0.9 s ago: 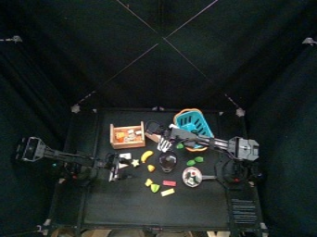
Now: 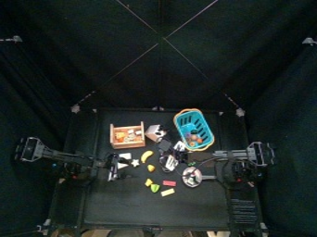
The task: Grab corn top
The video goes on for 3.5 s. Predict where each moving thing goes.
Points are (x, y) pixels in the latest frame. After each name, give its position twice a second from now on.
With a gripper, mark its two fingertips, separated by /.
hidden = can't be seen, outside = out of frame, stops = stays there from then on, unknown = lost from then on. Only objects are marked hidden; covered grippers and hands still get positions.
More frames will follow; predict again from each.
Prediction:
right gripper: (161, 164)/(170, 146) (160, 167)/(169, 151) (159, 170)/(167, 155) (157, 172)/(164, 158) (153, 174)/(161, 160) (149, 175)/(159, 162) (148, 179)/(157, 165) (148, 180)/(157, 166)

